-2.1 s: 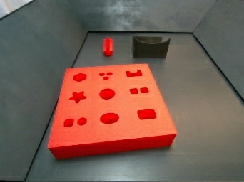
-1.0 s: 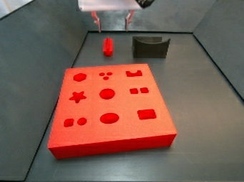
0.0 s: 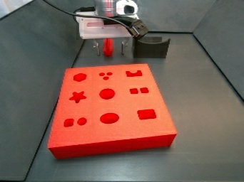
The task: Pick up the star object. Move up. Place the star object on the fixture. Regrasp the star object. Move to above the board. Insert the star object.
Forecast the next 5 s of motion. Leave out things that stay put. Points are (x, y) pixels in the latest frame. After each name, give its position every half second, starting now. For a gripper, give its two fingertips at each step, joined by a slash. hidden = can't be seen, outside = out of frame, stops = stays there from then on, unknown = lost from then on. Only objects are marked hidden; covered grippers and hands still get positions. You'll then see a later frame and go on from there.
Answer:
red star peg: (108, 47) (110, 46) (108, 47) (109, 44) (108, 33) (107, 17) (107, 6) (113, 1) (124, 3) (135, 3) (147, 2)
gripper: (122, 53)/(101, 55) (116, 53)/(107, 54) (114, 54)/(105, 55) (115, 50)/(105, 51) (114, 40)/(104, 40) (114, 25)/(103, 26) (113, 6)/(102, 7) (121, 7)/(110, 7) (131, 9)/(121, 9) (140, 10)/(130, 10) (158, 6)/(146, 6)

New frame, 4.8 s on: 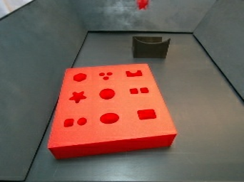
red star peg: (143, 2) (154, 1) (153, 4) (152, 7) (150, 25) (150, 38) (150, 40) stops
gripper: (150, 8)/(139, 8) (161, 5)/(149, 6) (162, 5)/(150, 6) (161, 7)/(149, 8) (158, 28)/(148, 27) (158, 41)/(148, 40) (164, 41)/(142, 40) (169, 25)/(144, 24) (172, 9)/(146, 7) (175, 2)/outside (174, 2)/outside

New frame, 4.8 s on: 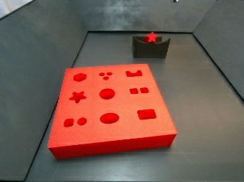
red star peg: (150, 40) (150, 40) (150, 40) (150, 40) (150, 40) (150, 40) (150, 40) (150, 40) (149, 39) (148, 35) (145, 18)
gripper: (175, 2)/outside (173, 2)/outside outside outside outside (167, 6)/(141, 5) (163, 24)/(139, 23) (161, 38)/(139, 37) (161, 41)/(139, 41) (153, 36)/(143, 36) (150, 19)/(140, 18)

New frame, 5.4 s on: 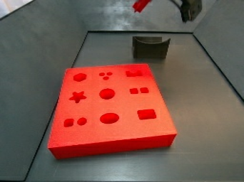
red star peg: (143, 3) hidden hidden hidden hidden hidden (93, 8) (81, 31) (73, 55) (71, 67) (70, 73)
gripper: (149, 3)/(138, 3) outside outside outside outside outside outside (93, 28)/(73, 25) (84, 55)/(68, 51) (82, 66)/(67, 62) (82, 72)/(67, 67)

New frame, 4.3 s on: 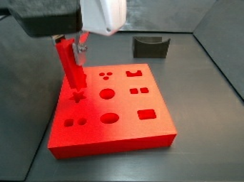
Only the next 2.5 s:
red star peg: (71, 64) (71, 71) (70, 77) (71, 83) (75, 85) (84, 86)
red board with shaped holes: (111, 109) (110, 109) (109, 109) (108, 109) (110, 108) (119, 107)
gripper: (82, 62)/(67, 57) (82, 69)/(67, 64) (81, 77)/(67, 72) (80, 81)/(66, 76) (86, 83)/(72, 77) (97, 86)/(83, 80)

